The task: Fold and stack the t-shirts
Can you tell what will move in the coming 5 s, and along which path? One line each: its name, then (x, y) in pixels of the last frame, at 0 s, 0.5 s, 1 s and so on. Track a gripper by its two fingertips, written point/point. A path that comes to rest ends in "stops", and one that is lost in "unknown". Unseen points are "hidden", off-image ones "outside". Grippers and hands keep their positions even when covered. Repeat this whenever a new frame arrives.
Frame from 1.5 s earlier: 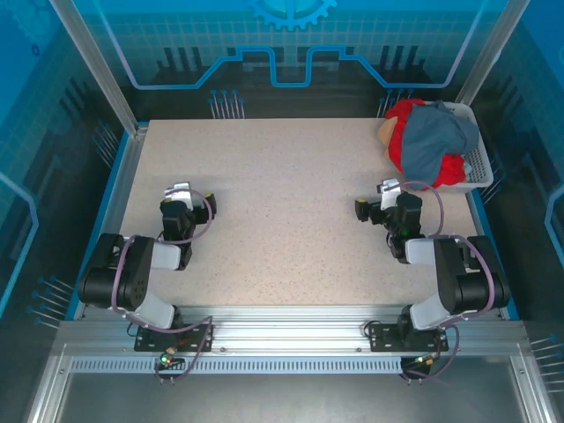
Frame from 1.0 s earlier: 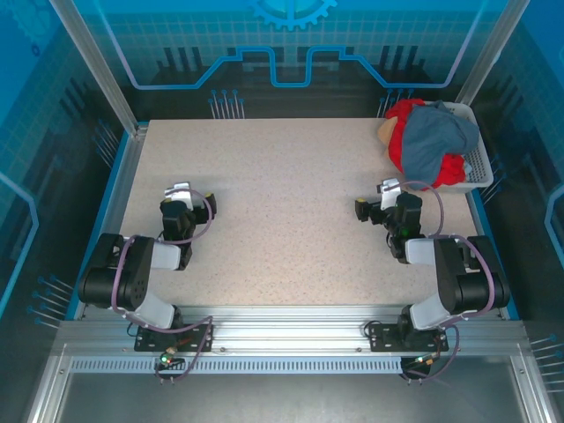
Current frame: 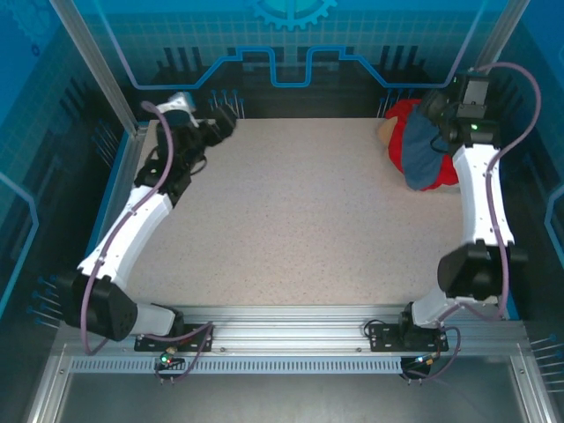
dark blue t-shirt: (435, 141) (435, 141) (435, 141) (435, 141) (435, 141) (437, 138) (394, 157) (340, 182) (286, 207) (276, 211) (277, 211)
robot's left gripper: (200, 126)/(227, 111) (256, 170)/(278, 161) (256, 170)/(276, 163) (258, 170)/(277, 163) (258, 170)/(277, 162) (257, 168)/(276, 161) (255, 172)/(274, 164) (207, 172)/(232, 159) (187, 194)/(209, 179) (199, 231)/(221, 218) (231, 237)/(249, 222)
robot's right gripper: (430, 103)/(453, 116) (424, 137)/(439, 148) (432, 145)/(434, 146) (437, 133)/(450, 142) (437, 143)/(439, 144) (444, 128)/(445, 128) (428, 70)/(428, 70) (301, 73)/(301, 73) (242, 177)/(244, 177) (310, 199)/(320, 200) (342, 206)/(359, 212)

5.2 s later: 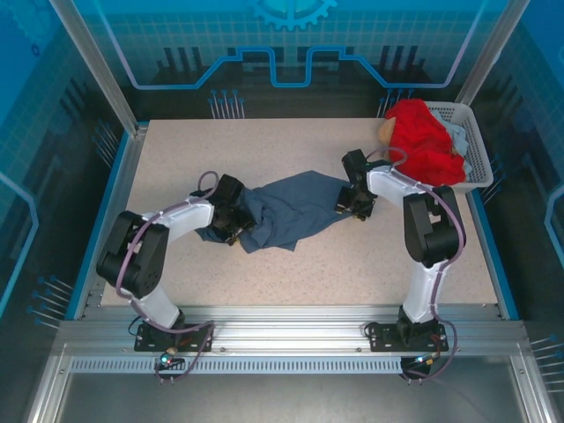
dark blue t-shirt: (277, 211) (262, 192) (262, 165) (296, 192) (293, 202) (283, 203) (279, 204) (283, 205) (295, 210) (302, 204) (301, 182)
robot's left gripper: (239, 238)/(249, 229) (229, 195)/(230, 195) (214, 144)/(215, 143) (238, 207)/(239, 207) (244, 215)/(244, 214) (237, 206)/(238, 205) (239, 201)/(240, 200) (239, 199)/(240, 199) (242, 197)/(246, 193) (232, 251)/(249, 231) (253, 238)/(256, 232)
robot's right gripper: (342, 212)/(353, 217) (348, 183)/(349, 183) (357, 117)/(357, 117) (372, 151)/(373, 151) (335, 154)/(342, 157) (312, 188)/(326, 193) (299, 210)/(316, 215) (305, 207)/(306, 207) (323, 194)/(323, 194) (373, 233)/(374, 233) (378, 236)/(378, 236)

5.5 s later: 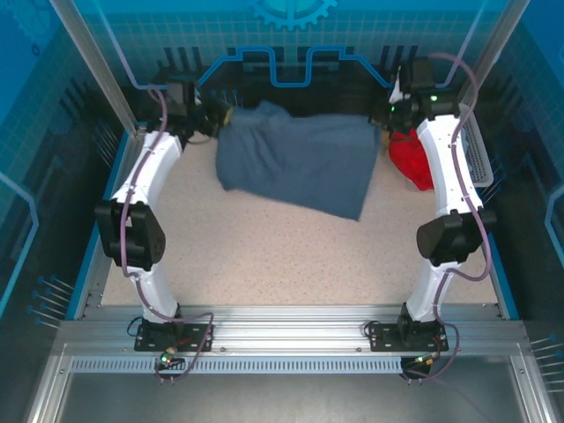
dark blue t-shirt: (300, 160) (289, 172) (279, 184) (275, 191) stops
robot's left gripper: (229, 113)/(229, 112) (189, 139)/(196, 123) (194, 241)/(205, 223) (202, 247)/(211, 229) (202, 224)/(203, 224) (216, 216)/(230, 204) (274, 249)/(294, 243) (258, 252)/(259, 251) (238, 260)/(253, 250) (235, 259)/(241, 253) (240, 242)/(249, 231)
robot's right gripper: (375, 122)/(375, 122) (386, 135)/(386, 135) (366, 221)/(366, 221) (374, 216)/(374, 216) (377, 222)/(377, 222) (374, 230)/(374, 230) (374, 224)/(374, 224) (376, 222)/(376, 222) (374, 217)/(376, 218) (358, 211)/(372, 214) (327, 211)/(339, 212)

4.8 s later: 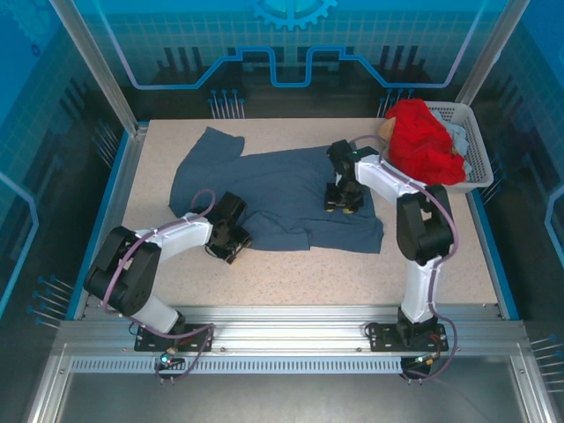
dark blue t-shirt: (272, 194) (275, 194) (281, 194) (283, 193) (291, 189) (288, 189) stops
robot's left gripper: (235, 256)/(245, 246) (246, 231)/(249, 227) (234, 224)/(234, 224) (228, 211)/(228, 211) (245, 198)/(263, 192) (223, 250)/(231, 238) (245, 251)/(253, 242) (243, 253)/(258, 247) stops
robot's right gripper: (331, 210)/(344, 211) (329, 215)/(339, 216) (340, 209)/(341, 209) (340, 205)/(340, 205) (349, 202)/(350, 201) (324, 198)/(333, 197) (318, 210)/(327, 210) (320, 211)/(330, 211) (329, 215)/(339, 215) stops

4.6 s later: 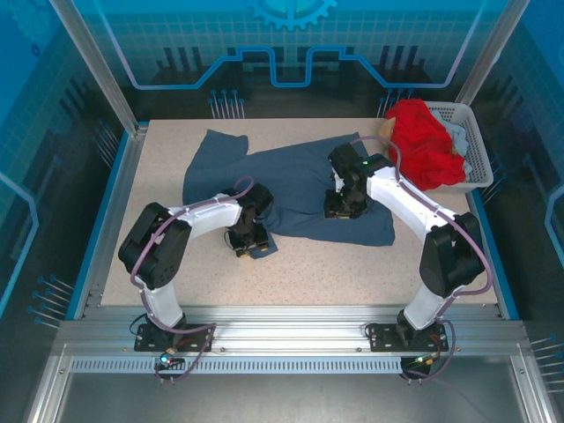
dark blue t-shirt: (285, 189) (285, 189) (285, 190) (281, 193) (277, 200) (276, 202) (272, 195) (254, 165) (244, 160) (249, 130) (251, 54)
robot's left gripper: (248, 254)/(261, 251) (249, 258)/(262, 253) (244, 253)/(245, 253) (193, 242)/(194, 242) (167, 208)/(167, 208) (171, 212)/(171, 212) (173, 201)/(173, 201) (138, 121)/(138, 121) (64, 82)/(65, 81) (153, 63)/(153, 63) outside
robot's right gripper: (330, 216)/(340, 216) (330, 216)/(341, 216) (345, 222)/(356, 223) (389, 241)/(401, 250) (367, 248)/(379, 256) (347, 273)/(361, 281) (347, 243)/(347, 243) (380, 135)/(380, 135) (410, 116)/(410, 116) (363, 79)/(363, 79) (396, 28)/(396, 28)

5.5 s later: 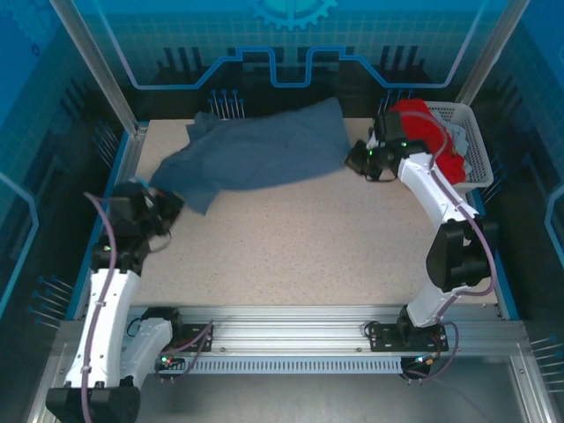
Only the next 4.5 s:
dark blue t-shirt: (256, 154) (278, 185) (281, 188) (283, 190) (281, 188) (280, 186) (279, 186) (279, 186) (279, 188) (279, 191)
robot's left gripper: (180, 199)/(180, 199) (224, 254)/(224, 254) (220, 268)/(220, 268) (224, 270)/(225, 270) (204, 241)/(204, 241) (198, 250)/(213, 241) (237, 258)/(255, 259) (242, 252)/(253, 255) (247, 253)/(247, 253) (263, 259)/(263, 259)
robot's right gripper: (348, 164)/(348, 164) (388, 215)/(388, 215) (395, 227)/(395, 227) (403, 221)/(403, 221) (390, 206)/(390, 206) (384, 209)/(384, 209) stops

